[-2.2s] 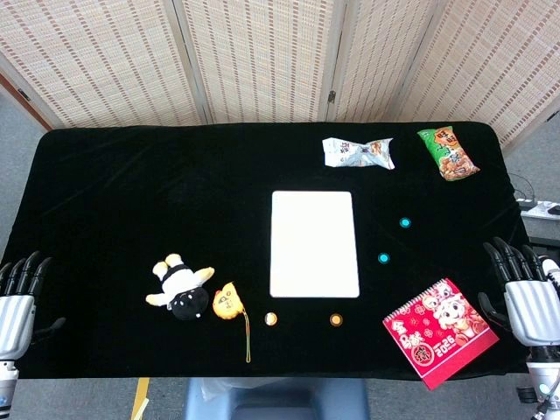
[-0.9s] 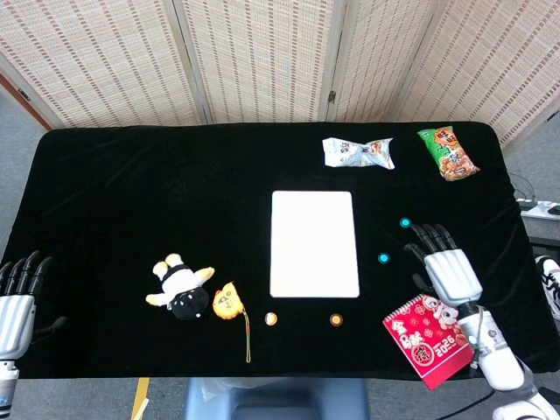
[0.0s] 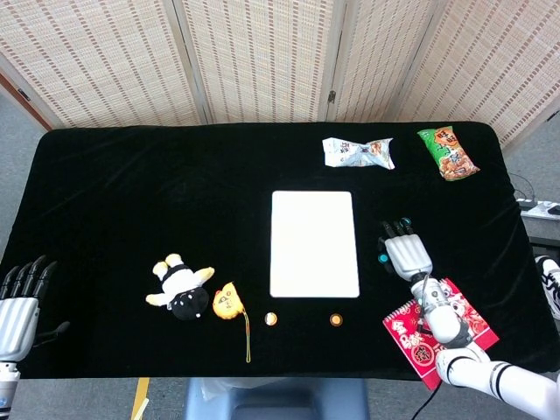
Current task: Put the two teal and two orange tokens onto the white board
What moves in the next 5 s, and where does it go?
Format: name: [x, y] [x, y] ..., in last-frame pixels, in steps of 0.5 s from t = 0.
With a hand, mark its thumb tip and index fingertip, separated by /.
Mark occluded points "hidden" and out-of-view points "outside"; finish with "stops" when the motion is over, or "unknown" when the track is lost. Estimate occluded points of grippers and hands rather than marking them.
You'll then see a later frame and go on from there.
teal round token: [383, 258] [384, 257] [384, 256] [384, 256] [372, 247] [346, 236] [319, 226] stops
right robot hand: [387, 264]/[381, 249] [387, 263]/[381, 250] [387, 262]/[382, 250] [387, 262]/[382, 250] [375, 253]/[369, 239] [349, 242]/[343, 229] [327, 231]/[320, 218] [385, 226]/[377, 201] [410, 229]/[408, 206] [407, 229]/[403, 215] [407, 228]/[403, 216]

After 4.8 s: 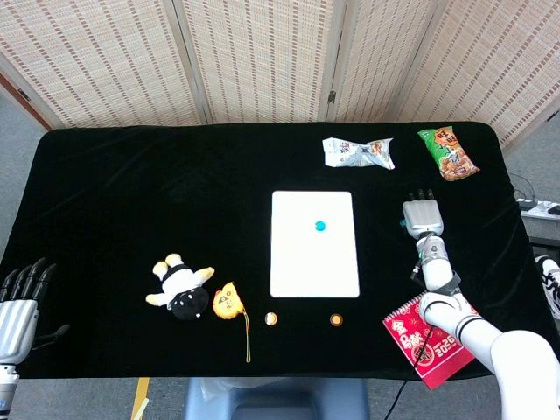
teal round token: [405, 222] [405, 222] [375, 225] [344, 226] [338, 225] [333, 225] hidden [333, 225] stops
left robot hand: [68, 326]/[56, 265] [69, 326]/[56, 265] [70, 325]/[57, 263] [65, 328]/[52, 266] [64, 328]/[50, 267] [63, 329]/[48, 268] [66, 326]/[51, 265] [66, 328]/[51, 266] [64, 329]/[50, 268] [60, 331]/[45, 270] [58, 332]/[42, 270]
right robot hand: [407, 228]/[403, 216] [407, 228]/[403, 216] [377, 231]/[372, 218] [347, 233]/[340, 219] [340, 231]/[334, 218] [336, 232]/[328, 218] [330, 238]/[316, 213] [317, 287]/[305, 273] [290, 317]/[280, 309] [275, 324]/[265, 315] [273, 324]/[265, 314]

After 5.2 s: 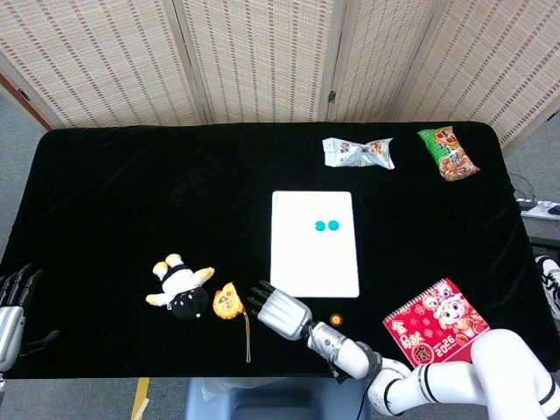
orange round token: [336, 320] [336, 320] [336, 320] [336, 320] [336, 320] [336, 320] [336, 320] [336, 320] [336, 320] [337, 321] [337, 301]
right robot hand: [273, 324]/[264, 314] [276, 320]/[267, 311] [300, 287]/[290, 278] [321, 270]/[313, 261] [323, 271]/[315, 261] [322, 274]/[300, 247] [340, 295]/[321, 276] [341, 320]/[330, 309] [340, 325]/[331, 316] [341, 325]/[333, 317] [342, 306]/[333, 295]

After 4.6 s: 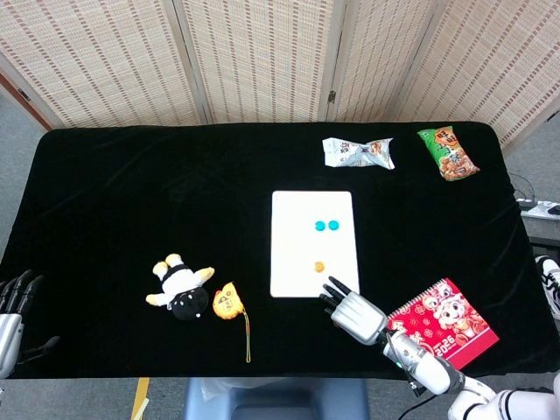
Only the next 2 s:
orange round token: [338, 321] [337, 295] [335, 273] [333, 267] [331, 266]
right robot hand: [341, 325]/[333, 317] [342, 301]/[332, 290] [341, 279]/[330, 267] [337, 273]/[328, 262] [336, 272]/[321, 254]

